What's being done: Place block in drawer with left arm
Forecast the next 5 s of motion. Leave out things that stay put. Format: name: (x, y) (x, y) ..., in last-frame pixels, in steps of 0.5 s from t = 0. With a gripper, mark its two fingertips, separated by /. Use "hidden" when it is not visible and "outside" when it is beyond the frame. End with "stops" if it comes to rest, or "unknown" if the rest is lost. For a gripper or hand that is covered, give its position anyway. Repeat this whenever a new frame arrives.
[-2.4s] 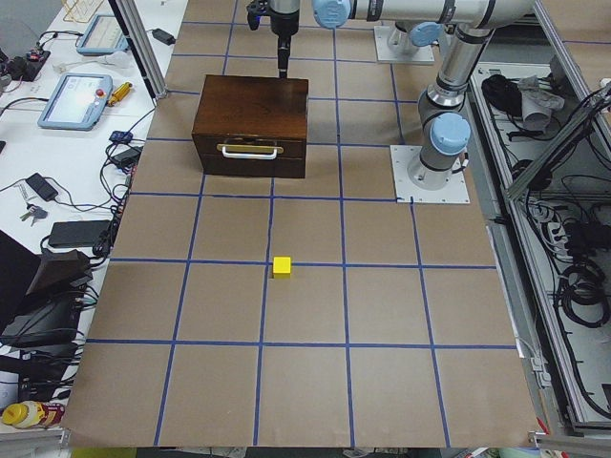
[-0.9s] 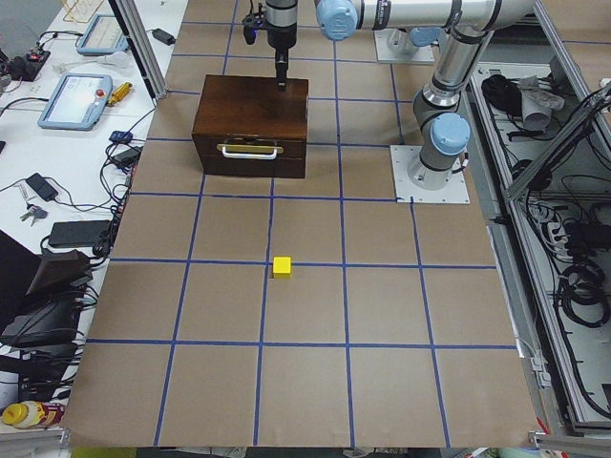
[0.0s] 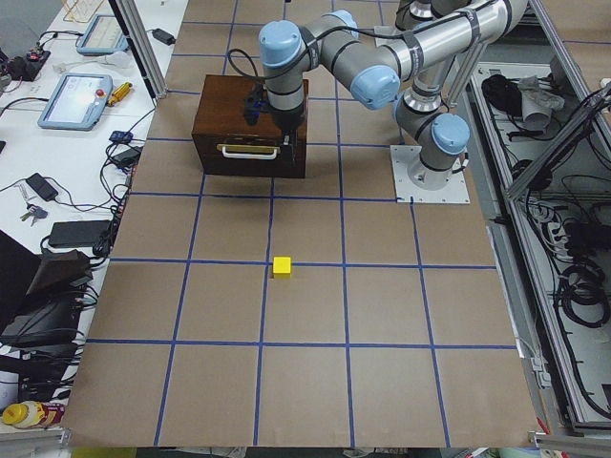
wooden drawer with white handle: (250, 150) (250, 150) (250, 150) (250, 150) (250, 150) (250, 150) (250, 150) (250, 150) (250, 153) (249, 158) (248, 165)
robot's left gripper: (291, 167)/(295, 141) (290, 193)/(293, 165) (274, 213)/(275, 185) (259, 200)/(259, 171) (254, 184)/(255, 156) (254, 179)/(255, 152) (253, 181)/(255, 155) (254, 184)/(255, 157) (255, 191)/(256, 165) (258, 205)/(258, 177) (261, 219)/(260, 191)

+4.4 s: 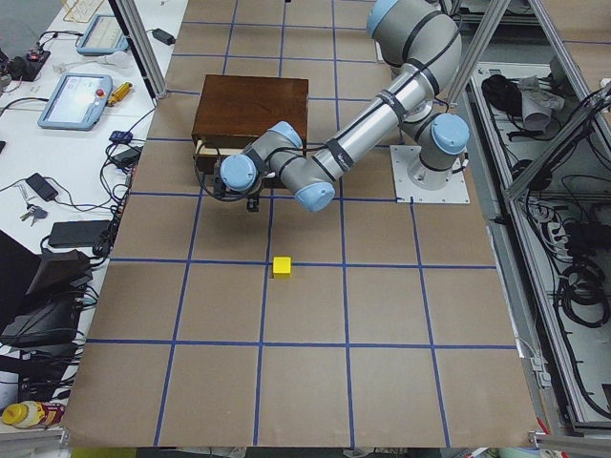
wooden drawer with white handle: (249, 156) (248, 164) (247, 171) stops
robot's left gripper: (257, 201)/(257, 174) (261, 217)/(260, 189) (264, 227)/(263, 199) (266, 231)/(264, 202) (272, 219)/(270, 189) (291, 188)/(290, 157) (291, 149)/(290, 121) (279, 107)/(278, 85) (275, 88)/(277, 68) stops

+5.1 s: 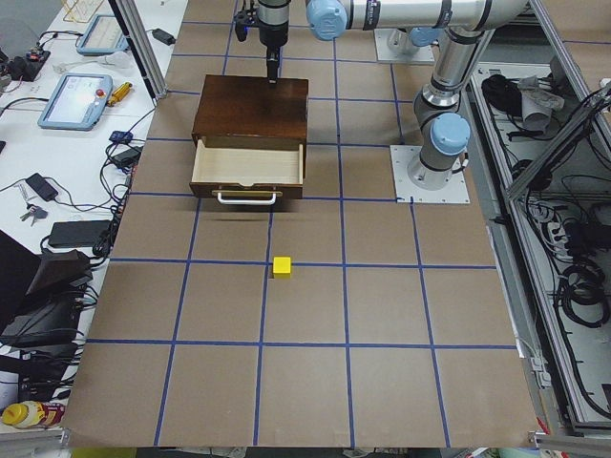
robot's left gripper: (273, 89)/(275, 69) (273, 113)/(273, 91) (280, 149)/(282, 124) (288, 185)/(294, 158) (288, 218)/(306, 194) (279, 237)/(309, 222) (270, 252)/(302, 248) (267, 264)/(297, 264) (269, 267)/(298, 267) stops

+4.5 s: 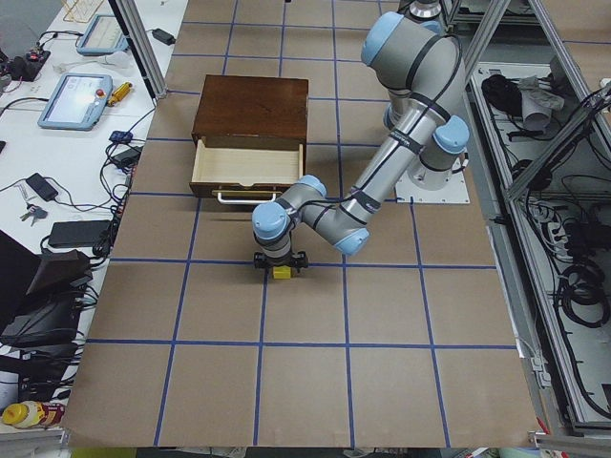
yellow block: (282, 267) (281, 267) (281, 268) (280, 268) (277, 264) (268, 243) (251, 202) (245, 169) (246, 160) (251, 166) (251, 166)
robot's left gripper: (270, 270)/(298, 270) (269, 270)/(297, 270) (273, 270)/(292, 271) (274, 270)/(290, 271) (273, 269)/(290, 270) (262, 252)/(280, 252) (242, 202)/(261, 202) (236, 162)/(254, 163) (243, 165)/(259, 165) (244, 168)/(263, 168) (248, 146)/(277, 145)

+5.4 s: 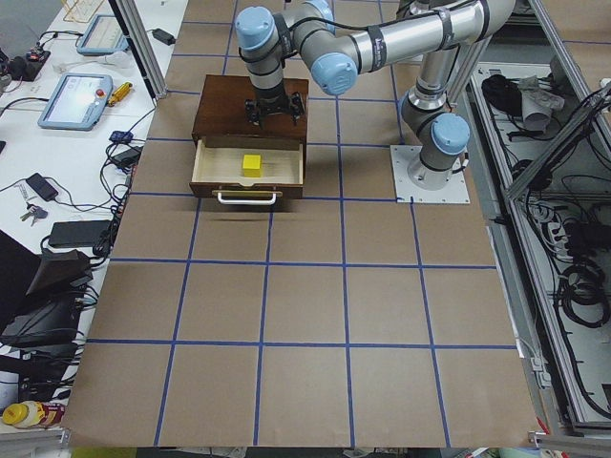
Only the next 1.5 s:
robot's left gripper: (264, 129)/(294, 124) (269, 114)/(296, 102) (269, 91)/(287, 74) (276, 83)/(281, 64)

